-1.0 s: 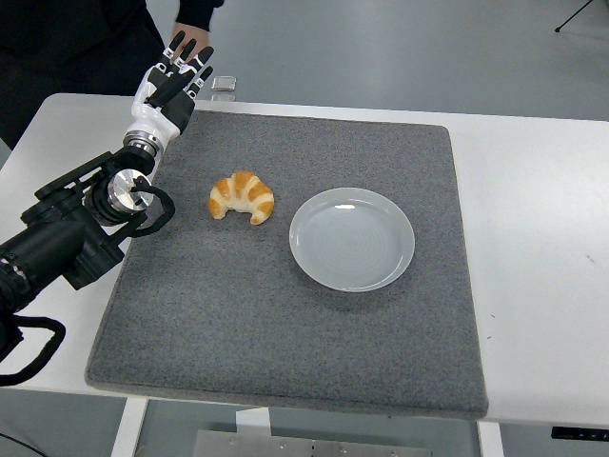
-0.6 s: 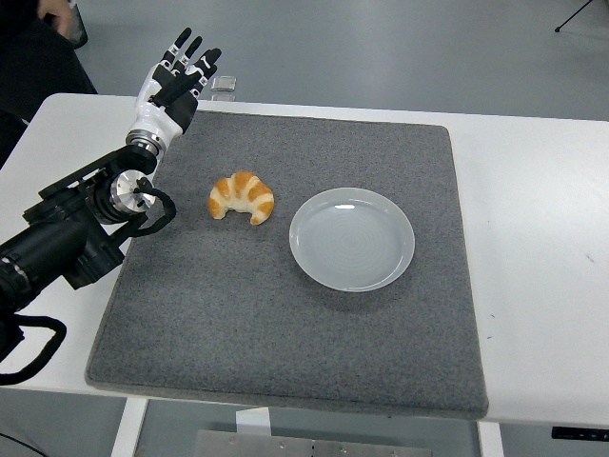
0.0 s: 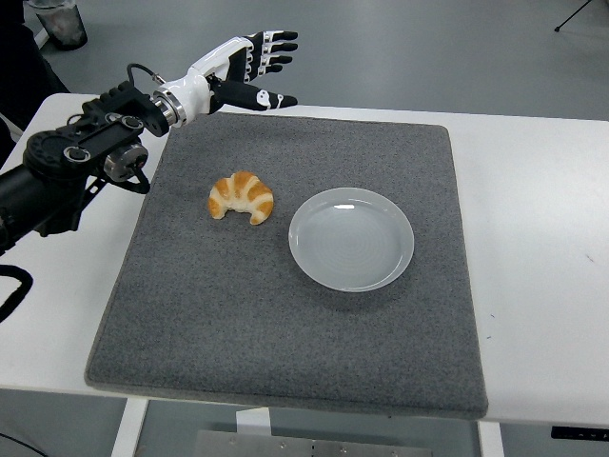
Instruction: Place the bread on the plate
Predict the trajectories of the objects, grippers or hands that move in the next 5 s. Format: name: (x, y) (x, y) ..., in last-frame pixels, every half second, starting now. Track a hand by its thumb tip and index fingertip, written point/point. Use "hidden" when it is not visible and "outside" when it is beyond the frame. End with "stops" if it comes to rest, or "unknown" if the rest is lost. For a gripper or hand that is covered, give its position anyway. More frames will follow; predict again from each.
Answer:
golden croissant: (242, 196) (242, 196) (242, 196) (242, 196) (243, 197) (234, 198) (263, 123) (311, 89) (363, 160) (351, 226) (341, 230)
black and white robot hand: (296, 101)/(296, 35) (257, 200)/(299, 150) (232, 215)/(285, 175) (231, 219)/(280, 182) (229, 223)/(274, 191) (238, 213)/(264, 197) (267, 138)/(296, 120) (315, 106)/(350, 87) (364, 175)/(401, 162) (352, 239)/(385, 230) (343, 243)/(374, 233)

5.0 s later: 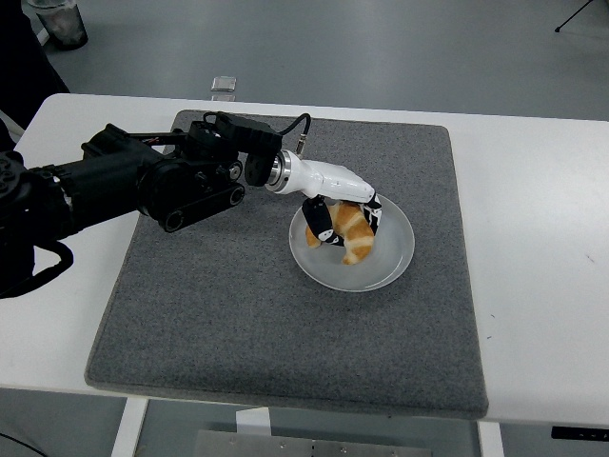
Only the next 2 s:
golden croissant: (341, 230) (339, 223) (348, 218) stops
black and white robot hand: (343, 243)/(374, 233) (341, 236)/(372, 226) (344, 240)/(407, 194) (369, 110)/(378, 31) (255, 57)/(221, 27)

